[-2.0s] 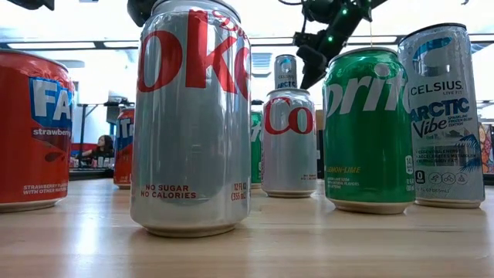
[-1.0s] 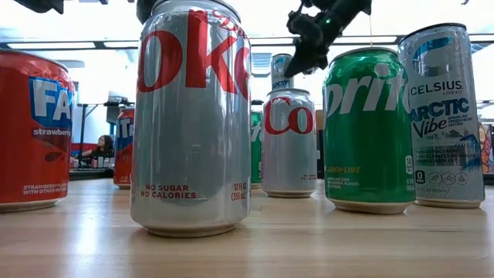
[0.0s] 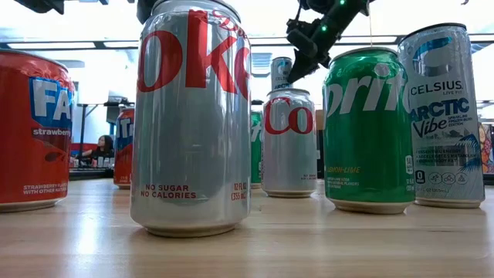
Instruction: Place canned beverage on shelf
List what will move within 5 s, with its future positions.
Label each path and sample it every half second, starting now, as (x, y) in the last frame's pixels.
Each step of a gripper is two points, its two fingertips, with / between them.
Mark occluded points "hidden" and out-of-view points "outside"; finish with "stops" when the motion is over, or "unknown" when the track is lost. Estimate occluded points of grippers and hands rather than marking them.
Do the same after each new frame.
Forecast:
robot's left gripper: outside outside (219, 12)/outside (211, 27)/outside (212, 62)/(197, 32) (214, 99)/(197, 80) (214, 121)/(202, 113) (210, 122)/(203, 115) (214, 46)/(219, 27) (203, 38)/(216, 25) (203, 53)/(218, 43)
robot's right gripper: (288, 81)/(288, 81) (293, 38)/(293, 38) outside outside (324, 2)/(324, 2) (325, 3)/(325, 3) (324, 4)/(324, 4) stops

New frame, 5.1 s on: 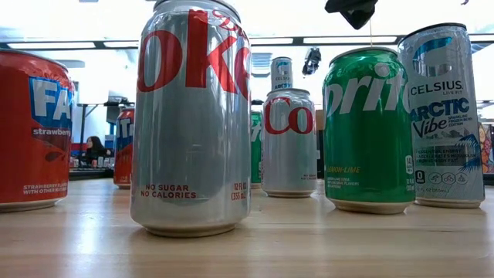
robot's left gripper: (205, 56)/(220, 46) (204, 71)/(219, 64) (205, 80)/(222, 75) (204, 80)/(221, 76) (203, 75)/(220, 70) (216, 39)/(229, 28) (204, 34)/(209, 30) (185, 27)/(188, 25) (184, 49)/(185, 49) (193, 53)/(193, 53) (198, 52)/(198, 52)
robot's right gripper: (326, 7)/(326, 7) (328, 10)/(328, 10) (328, 10)/(328, 10) (329, 10)/(328, 10) (328, 10)/(328, 10) outside (283, 13)/(283, 13) (245, 42)/(245, 42) (223, 60)/(223, 60) (226, 66)/(226, 66) (222, 69)/(222, 69)

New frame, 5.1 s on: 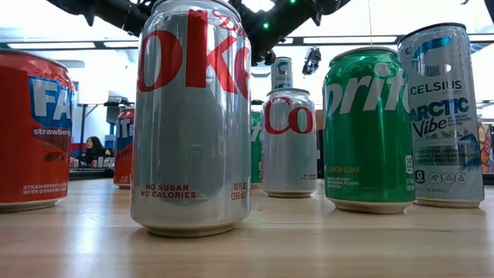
robot's left gripper: (198, 52)/(198, 52) (201, 59)/(201, 59) (201, 60)/(201, 60) (199, 58)/(199, 58) (190, 47)/(190, 47) (195, 22)/(195, 22) (179, 10)/(179, 10) (174, 10)/(174, 10) (175, 11)/(175, 11) (178, 15)/(178, 15) (201, 26)/(201, 26)
robot's right gripper: (220, 70)/(220, 70) (222, 70)/(222, 70) (225, 72)/(225, 72) (225, 71)/(225, 71) (227, 63)/(227, 63) (223, 57)/(223, 57) (223, 55)/(223, 55) (224, 69)/(224, 69) (217, 71)/(217, 71) (226, 53)/(226, 53) (261, 24)/(261, 24)

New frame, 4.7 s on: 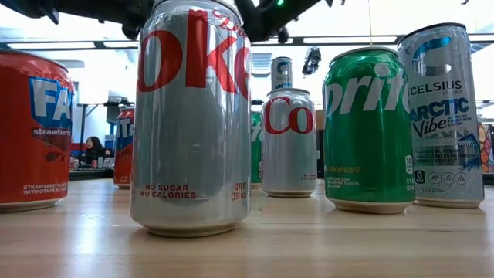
robot's left gripper: (182, 18)/(182, 18) (212, 31)/(212, 31) (222, 58)/(222, 58) (215, 67)/(215, 67) (210, 70)/(210, 70) (212, 62)/(212, 62) (214, 70)/(214, 70) (207, 74)/(207, 74) (200, 75)/(200, 75) (197, 86)/(197, 86) (190, 85)/(190, 85)
robot's right gripper: (235, 41)/(235, 41) (270, 20)/(270, 20) (276, 25)/(276, 25) (278, 26)/(278, 26) (278, 25)/(278, 25) (284, 34)/(284, 34) (291, 30)/(291, 30) (306, 31)/(306, 31) stops

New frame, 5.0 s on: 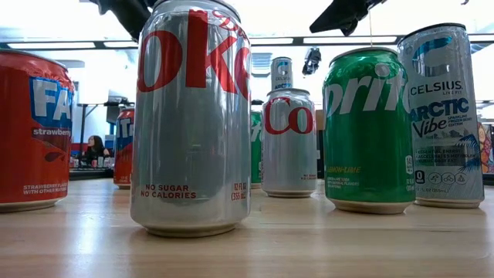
robot's left gripper: (191, 84)/(191, 84) (197, 85)/(197, 85) (203, 89)/(203, 89) (204, 84)/(204, 84) (210, 59)/(210, 59) (204, 38)/(204, 38) (202, 41)/(202, 41) (201, 58)/(201, 58) (196, 67)/(196, 67) stops
robot's right gripper: (309, 29)/(309, 29) (309, 29)/(309, 29) (308, 28)/(308, 28) (308, 28)/(308, 28) (301, 32)/(301, 32) (289, 50)/(289, 50) stops

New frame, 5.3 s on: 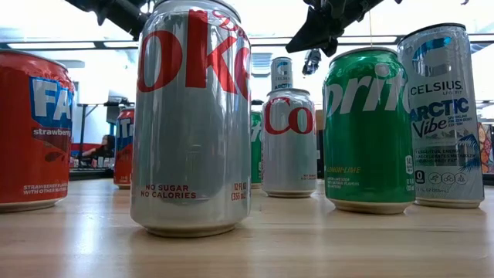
robot's left gripper: (197, 64)/(197, 64) (197, 41)/(197, 41) (192, 69)/(192, 69) (194, 82)/(194, 82) (195, 83)/(195, 83) (197, 42)/(197, 42) outside (184, 51)/(184, 51) (188, 78)/(188, 78) (190, 86)/(190, 86) (191, 89)/(191, 89)
robot's right gripper: (286, 48)/(286, 49) (285, 47)/(285, 47) (285, 47)/(285, 47) (285, 47)/(285, 47) (285, 47)/(285, 47) (285, 42)/(285, 42) (287, 21)/(287, 21) outside outside outside outside

